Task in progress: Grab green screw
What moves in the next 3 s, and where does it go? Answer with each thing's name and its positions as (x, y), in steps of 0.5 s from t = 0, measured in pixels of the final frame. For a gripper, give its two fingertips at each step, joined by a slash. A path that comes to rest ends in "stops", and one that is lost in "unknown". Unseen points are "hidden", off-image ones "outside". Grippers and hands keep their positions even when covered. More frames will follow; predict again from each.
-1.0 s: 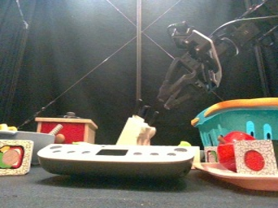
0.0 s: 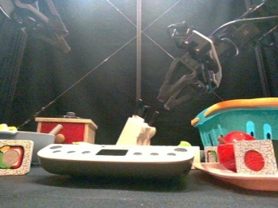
left gripper: (67, 35)/(69, 51) (62, 63)/(57, 70) (56, 89)/(51, 96) (53, 107)/(48, 112) (52, 121)/(47, 122) (57, 126)/(53, 126) (60, 131)/(56, 131)
right gripper: (159, 100)/(167, 109) (159, 103)/(167, 112) (159, 105)/(167, 113) (159, 106)/(167, 114) stops

